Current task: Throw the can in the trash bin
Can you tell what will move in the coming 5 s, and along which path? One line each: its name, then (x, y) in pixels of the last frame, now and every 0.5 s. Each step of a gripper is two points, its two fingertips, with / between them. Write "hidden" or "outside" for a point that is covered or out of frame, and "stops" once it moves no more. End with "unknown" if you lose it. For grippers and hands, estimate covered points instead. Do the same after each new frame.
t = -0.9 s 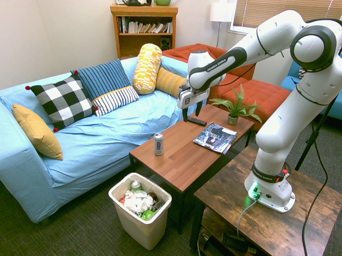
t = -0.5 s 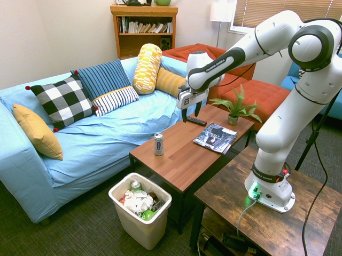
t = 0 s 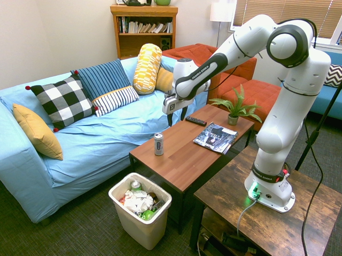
silver can: (159, 145) (159, 145) (159, 145) (159, 145) (159, 145) (159, 145) (158, 142) (154, 138) (144, 136) (136, 149) (130, 165)
robot gripper: (170, 126)/(182, 120) (161, 132)/(173, 126) (158, 137)/(169, 130) (155, 141)/(166, 134) (154, 143)/(165, 137) (154, 144)/(164, 138) (155, 143)/(163, 138) (151, 140)/(158, 135) (142, 139)/(149, 133) (134, 152)/(142, 146) (128, 168)/(135, 161)

